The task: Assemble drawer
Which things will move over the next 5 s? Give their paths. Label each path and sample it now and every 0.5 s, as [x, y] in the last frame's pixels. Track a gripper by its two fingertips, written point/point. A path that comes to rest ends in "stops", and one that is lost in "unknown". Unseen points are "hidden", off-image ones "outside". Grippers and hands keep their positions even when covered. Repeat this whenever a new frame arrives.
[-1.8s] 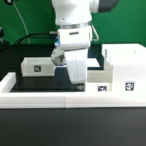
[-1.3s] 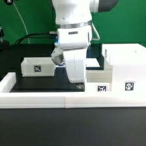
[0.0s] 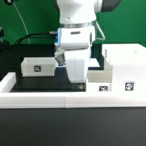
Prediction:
white drawer with knob: [101, 82] [105, 82] [119, 82] stops
gripper: [82, 89]/[84, 78] [84, 90]/[81, 80] [99, 89]/[97, 79] [80, 83]/[81, 74] [72, 76]/[75, 68] [62, 69]/[67, 62] [59, 66]/[65, 60] [47, 63]/[61, 58] [40, 58]/[58, 55] [40, 58]/[60, 57] [42, 62]/[62, 61]

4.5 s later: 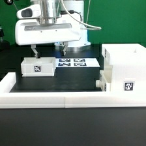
white drawer with knob: [38, 67] [38, 67] [38, 67] [38, 67] [39, 67] [39, 67] [43, 65] [50, 63] [53, 64] [58, 64] [63, 64]
gripper: [40, 58]/[60, 57] [42, 62]/[62, 61] [45, 69]/[64, 67] [46, 68]/[61, 68] [52, 68]/[54, 68] [53, 68]/[54, 68] [57, 65]/[58, 64] [65, 61]/[66, 61] [65, 62]/[66, 62] [65, 62]/[65, 62] [63, 62]/[63, 61]

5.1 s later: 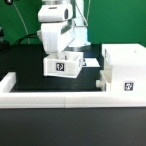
white drawer with knob: [63, 64] [66, 65] [65, 65] [66, 66] [65, 67] [63, 67] [67, 67] [71, 67] [77, 67] [82, 68] [86, 69]
gripper: [63, 62]/[63, 62] [65, 62]/[65, 61] [64, 62]/[65, 62] [65, 63]/[65, 63] [64, 64]/[64, 63] [61, 64]/[62, 64] [66, 64]/[66, 64] [68, 64]/[68, 64] [72, 65]/[73, 64] [78, 66]/[78, 66] [81, 67]/[81, 66]

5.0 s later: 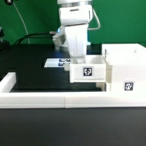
white drawer with knob: [86, 69] [93, 69] [93, 69] [91, 69] [93, 69] [92, 69] [92, 69] [92, 69] [91, 69] [92, 69] [92, 69]
gripper: [81, 67]/[81, 66] [86, 67]/[86, 66] [86, 67]/[86, 67] [84, 67]/[84, 67] [85, 67]/[85, 67] [84, 67]/[84, 67] [85, 67]/[85, 66] [84, 67]/[84, 67] [84, 67]/[83, 67] [84, 67]/[84, 67] [85, 67]/[85, 66]

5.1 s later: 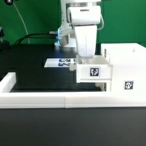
white drawer with knob: [92, 69] [92, 69] [92, 68] [91, 69] [92, 69] [92, 69] [92, 69] [94, 69] [96, 69] stops
gripper: [85, 67]/[84, 66] [84, 67]/[84, 66] [83, 67]/[83, 67] [84, 67]/[84, 66] [83, 67]/[83, 66] [83, 67]/[83, 66] [84, 67]/[84, 67] [85, 67]/[85, 67] [88, 67]/[88, 67] [89, 66]/[88, 63] [83, 55]/[82, 50]

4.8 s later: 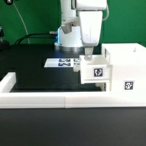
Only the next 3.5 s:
white drawer with knob: [96, 69] [96, 69] [96, 69] [96, 69] [108, 68] [113, 68] [118, 68] [120, 68]
gripper: [88, 60]/[87, 55] [67, 53]/[67, 48] [59, 66]/[59, 59] [68, 72]/[68, 64] [83, 73]/[84, 64] [95, 76]/[95, 66] [93, 75]/[94, 66] [91, 76]/[92, 66]

